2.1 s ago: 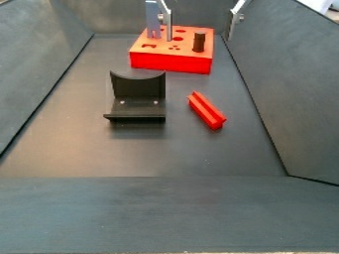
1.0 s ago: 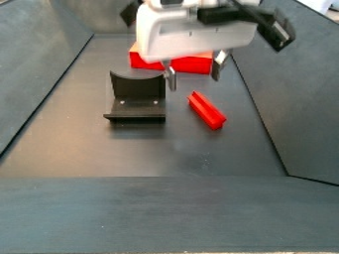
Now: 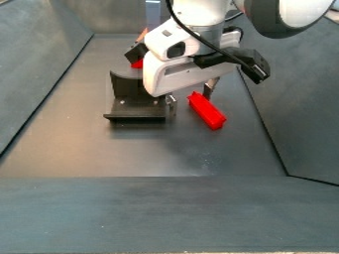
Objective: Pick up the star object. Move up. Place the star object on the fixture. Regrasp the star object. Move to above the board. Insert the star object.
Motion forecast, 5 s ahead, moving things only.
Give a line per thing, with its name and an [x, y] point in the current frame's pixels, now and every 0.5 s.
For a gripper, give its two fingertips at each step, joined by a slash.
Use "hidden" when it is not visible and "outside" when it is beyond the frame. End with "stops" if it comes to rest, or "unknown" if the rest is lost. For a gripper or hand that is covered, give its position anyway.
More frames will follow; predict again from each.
red star-shaped peg: [207, 110] [201, 112] [201, 113] [201, 112] [202, 102] [205, 83] [210, 55] [209, 31] [179, 29] [159, 28] [145, 27]
gripper: [175, 111]/[204, 100] [184, 115]/[203, 108] [187, 114]/[200, 109] [186, 116]/[199, 110] [186, 103]/[200, 98] [187, 86]/[202, 81] [189, 58]/[206, 54] [188, 36]/[206, 33] [165, 32]/[186, 32] [146, 32]/[166, 34] [130, 30]/[151, 32]

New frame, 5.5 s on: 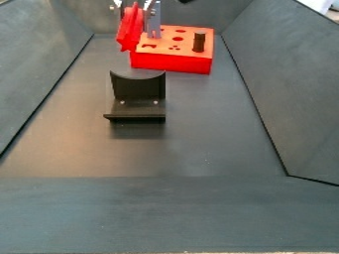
red star-shaped peg: [131, 27] [134, 26] [135, 45] [137, 70] [136, 87] [135, 91] stops
gripper: [123, 26]/[143, 28] [125, 23]/[146, 25] [125, 23]/[146, 24] [128, 55]/[146, 55] [129, 84]/[145, 84] [121, 85]/[152, 85] [113, 66]/[153, 66] [109, 39]/[152, 39] [112, 7]/[155, 5] [111, 9]/[155, 5] [111, 12]/[155, 7]

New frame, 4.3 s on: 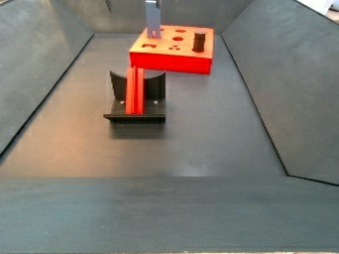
red star-shaped peg: [135, 91] [135, 91] [135, 91] [135, 91] [135, 91] [135, 91] [135, 91] [135, 91] [138, 90] [136, 72] [132, 43]
gripper: [111, 8]/[155, 5] [111, 11]/[155, 6] [111, 11]/[156, 7] [112, 9]/[158, 7] [111, 7]/[159, 4] [111, 8]/[159, 4] [117, 41]/[161, 38] [120, 67]/[160, 65] [121, 86]/[159, 83] [129, 70]/[147, 69] [124, 39]/[144, 38]

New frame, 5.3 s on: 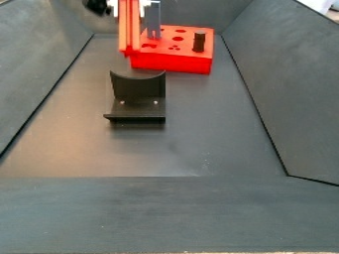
red star-shaped peg: [129, 24] [126, 2] hidden hidden hidden hidden hidden hidden hidden [199, 6] [200, 16]
gripper: [121, 19]/[142, 19] outside outside outside outside outside outside outside outside outside [195, 9]/[207, 11]

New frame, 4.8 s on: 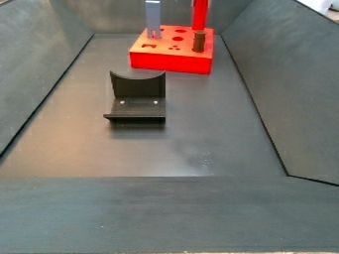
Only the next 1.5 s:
red star-shaped peg: [200, 13] [200, 22] stops
gripper: [194, 5]/[207, 6] [195, 15]/[207, 18] stops

